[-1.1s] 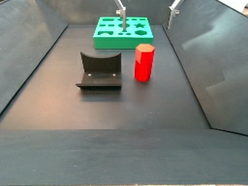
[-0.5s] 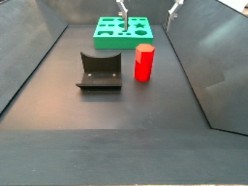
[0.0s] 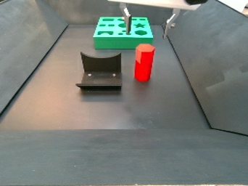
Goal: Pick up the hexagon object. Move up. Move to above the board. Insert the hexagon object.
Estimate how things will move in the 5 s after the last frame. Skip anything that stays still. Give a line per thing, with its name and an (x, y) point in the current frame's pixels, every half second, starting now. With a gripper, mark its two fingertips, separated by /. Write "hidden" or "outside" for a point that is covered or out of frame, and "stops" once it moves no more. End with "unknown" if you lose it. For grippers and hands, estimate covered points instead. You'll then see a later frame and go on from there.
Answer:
red hexagonal peg: (144, 63) (144, 63) (144, 62) (144, 62) (144, 62) (145, 60) (145, 51) (140, 32) (132, 13) (131, 5) hidden
gripper: (130, 33)/(161, 38) (130, 37)/(160, 44) (130, 46)/(157, 53) (134, 58)/(150, 62) (137, 58)/(149, 62) (138, 57)/(150, 60) (139, 47)/(151, 50) (133, 27)/(146, 31) (124, 0)/(138, 3) outside outside

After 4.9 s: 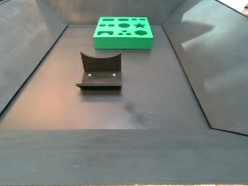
red hexagonal peg: hidden hidden hidden hidden (140, 2) (140, 7) (141, 12) (142, 16) (142, 20) (146, 23) (149, 24)
green board with shaped holes: (123, 33) (123, 33) (123, 33) (123, 33) (123, 33) (123, 33) (123, 33) (123, 33) (123, 33) (128, 32) (131, 32)
gripper: outside outside outside outside outside outside (135, 8)/(145, 7) (136, 15)/(145, 14) (136, 18)/(146, 17) (139, 23)/(148, 22) (145, 23)/(154, 22)

